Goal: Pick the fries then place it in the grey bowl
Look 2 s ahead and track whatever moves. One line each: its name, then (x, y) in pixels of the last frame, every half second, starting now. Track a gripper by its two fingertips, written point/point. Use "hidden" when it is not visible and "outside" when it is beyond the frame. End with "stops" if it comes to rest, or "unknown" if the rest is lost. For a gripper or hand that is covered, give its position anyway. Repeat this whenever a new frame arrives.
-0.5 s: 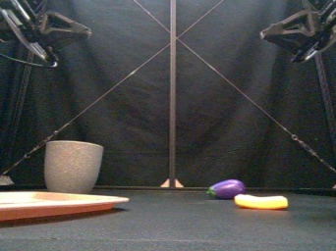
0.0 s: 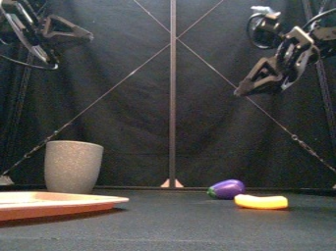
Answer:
left gripper: (93, 36)/(90, 40) (93, 38)/(90, 41) (95, 42)/(92, 46) (94, 49)/(91, 53) (93, 53)/(90, 57)
right gripper: (235, 92)/(238, 95) (257, 117)/(253, 135) (289, 133)/(287, 156) (277, 171)/(275, 181) (269, 193)/(268, 195)

